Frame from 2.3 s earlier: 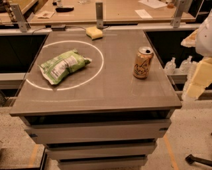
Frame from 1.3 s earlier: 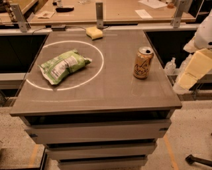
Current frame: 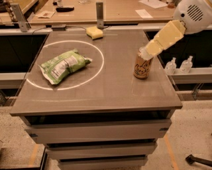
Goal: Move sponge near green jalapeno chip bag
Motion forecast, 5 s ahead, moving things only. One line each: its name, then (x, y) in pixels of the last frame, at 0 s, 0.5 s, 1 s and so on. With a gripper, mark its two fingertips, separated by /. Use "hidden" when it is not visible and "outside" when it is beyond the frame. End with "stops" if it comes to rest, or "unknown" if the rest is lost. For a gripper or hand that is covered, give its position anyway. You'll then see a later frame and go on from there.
robot gripper: (142, 56)/(146, 48) (128, 45)/(133, 39) (114, 40)/(119, 35) (103, 37)/(108, 32) (98, 34)/(103, 30) (95, 31)/(101, 27) (91, 29)/(96, 25) (88, 30)/(94, 25) (86, 29)/(92, 25) (84, 29)/(90, 25) (82, 34)/(89, 28)

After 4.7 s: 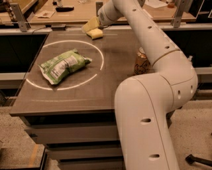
robot gripper: (83, 31)/(89, 26) (82, 36)/(88, 29) (81, 38)/(88, 30) (80, 38)/(87, 30) (80, 37)/(88, 29) (81, 37)/(90, 29) (83, 40)/(91, 31) (84, 41)/(92, 31) (86, 40)/(92, 31) (89, 39)/(92, 31) (90, 38)/(93, 30)

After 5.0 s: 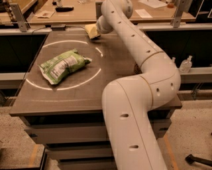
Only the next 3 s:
yellow sponge: (93, 31) (93, 30) (94, 29) (94, 31) (92, 38) (89, 45) (86, 52)
robot gripper: (90, 38)/(93, 30) (92, 37)/(94, 29) (93, 36)/(95, 28) (93, 38)/(95, 30) (93, 46)/(94, 37) (90, 53)/(92, 43) (88, 59)/(89, 49)

